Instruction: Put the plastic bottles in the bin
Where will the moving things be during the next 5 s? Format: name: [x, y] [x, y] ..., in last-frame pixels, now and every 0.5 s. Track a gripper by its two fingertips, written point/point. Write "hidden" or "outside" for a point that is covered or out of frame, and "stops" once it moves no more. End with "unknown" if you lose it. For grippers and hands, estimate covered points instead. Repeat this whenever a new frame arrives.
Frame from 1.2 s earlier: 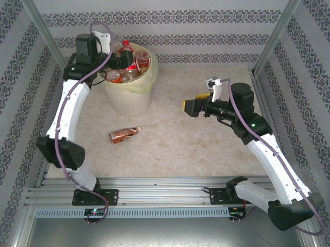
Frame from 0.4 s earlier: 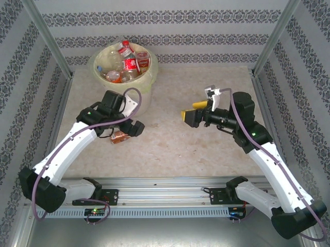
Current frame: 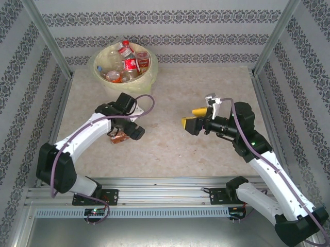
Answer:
brown-labelled plastic bottle with cream cap: [125, 134] [125, 134] [125, 136] [131, 128] [146, 104] [160, 81] [128, 41] [108, 41] [109, 49] [109, 56] [108, 56]
robot's left gripper: [126, 122]/[140, 134] [130, 128]/[138, 138] [132, 129]/[138, 137] [138, 130]/[142, 135] [159, 109]/[163, 113] [163, 64]/[168, 67] [123, 24]/[129, 25] [102, 25]/[109, 25] [104, 34]/[111, 35] [106, 42]/[113, 42] [103, 41]/[111, 42]

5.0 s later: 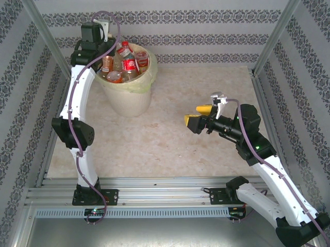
brown-labelled plastic bottle with cream cap: [108, 56] [107, 56] [108, 61] stops
robot's left gripper: [103, 41]/[111, 42] [102, 42]/[111, 43] [106, 41]/[117, 42] [106, 53]/[124, 54] [108, 79]/[129, 84] [100, 112]/[120, 114] [92, 118]/[111, 117] [91, 118]/[109, 116] [95, 116]/[113, 115] [100, 116]/[118, 117] [99, 112]/[117, 113]
robot's right gripper: [185, 116]/[196, 109] [185, 116]/[196, 109] [185, 117]/[195, 109] [185, 117]/[198, 110] [197, 106]/[215, 103] [202, 108]/[221, 108] [214, 107]/[234, 108] [216, 113]/[233, 114] [214, 111]/[231, 111] [214, 113]/[232, 113] [213, 111]/[230, 111]

